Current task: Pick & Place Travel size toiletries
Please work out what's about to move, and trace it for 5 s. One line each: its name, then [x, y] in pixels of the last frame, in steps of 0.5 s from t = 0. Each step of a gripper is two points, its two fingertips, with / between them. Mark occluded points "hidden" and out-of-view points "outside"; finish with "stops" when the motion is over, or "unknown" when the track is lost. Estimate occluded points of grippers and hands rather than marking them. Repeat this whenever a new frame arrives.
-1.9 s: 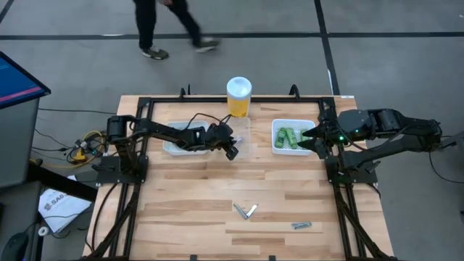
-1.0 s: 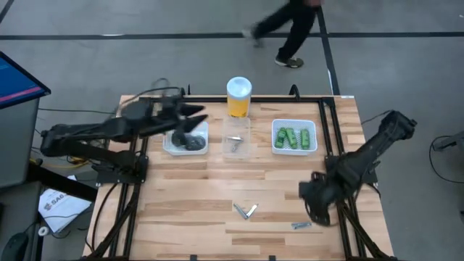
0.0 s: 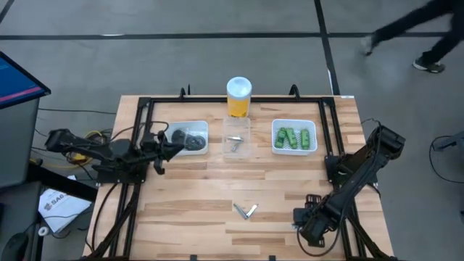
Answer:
silver nail clipper: [302, 225] [302, 225] [301, 225] [298, 223] [293, 219] [285, 212] [272, 196] [241, 150] [231, 133] [234, 136] [234, 138]
robot's left gripper: [185, 146]/[185, 146] [187, 157]/[187, 157] [185, 166]/[185, 166] [185, 166]/[185, 166] [175, 172]/[175, 172] [171, 174]/[171, 174] [175, 173]/[175, 173] [176, 177]/[176, 177] stops
robot's right gripper: [309, 233]/[309, 217] [308, 230]/[308, 215] [309, 226]/[309, 213] [307, 218]/[307, 216] [301, 219]/[301, 217] [296, 217]/[296, 215] [281, 200]/[281, 198] [247, 152]/[247, 150] [235, 135]/[235, 133] [241, 134]/[242, 132] [242, 137]/[243, 135]

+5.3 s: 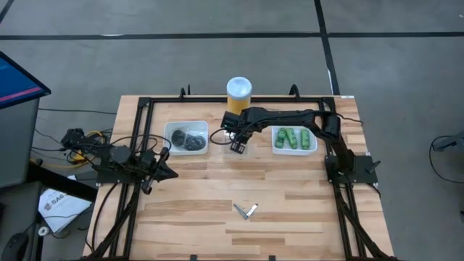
silver nail clipper: [241, 211] [241, 211] [241, 211] [241, 211] hidden hidden hidden hidden hidden [234, 135] [234, 135]
silver nail clipper: [252, 211] hidden hidden hidden hidden hidden hidden hidden hidden [237, 140] [237, 140]
robot's right gripper: [241, 137]/[242, 135] [236, 142]/[240, 133] [239, 195]/[238, 183] [255, 223]/[249, 212] [253, 217]/[248, 206] [251, 211]/[251, 208] [247, 205]/[246, 204] [233, 146]/[233, 146] [235, 141]/[236, 139] [229, 141]/[231, 134] [289, 130]/[288, 126]

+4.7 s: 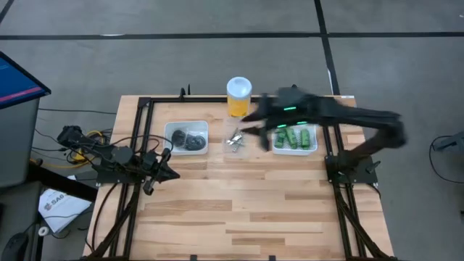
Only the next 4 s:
robot's right gripper: [238, 133]/[239, 124] [295, 138]/[295, 138] [297, 149]/[297, 149] [290, 156]/[290, 156] stops

